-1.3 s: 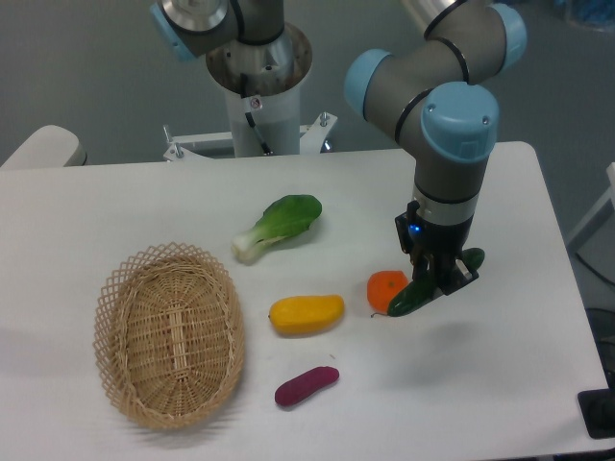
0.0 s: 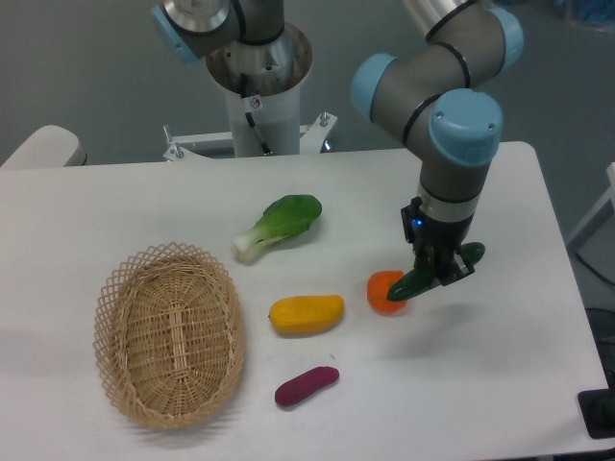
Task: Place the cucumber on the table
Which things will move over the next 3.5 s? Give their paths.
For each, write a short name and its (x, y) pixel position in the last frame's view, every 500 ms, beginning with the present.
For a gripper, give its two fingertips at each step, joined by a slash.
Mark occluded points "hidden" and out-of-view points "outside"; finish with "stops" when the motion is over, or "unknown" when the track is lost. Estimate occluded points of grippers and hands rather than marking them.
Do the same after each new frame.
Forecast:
green cucumber: (436, 273) (442, 305) (411, 347) (403, 357) stops
gripper: (433, 277)/(425, 267) (442, 310)/(434, 301) (410, 354)/(399, 347) (404, 361)/(393, 354) (424, 371)/(378, 342) (436, 367)/(384, 338) (462, 312)/(410, 278) (499, 269)/(460, 227)

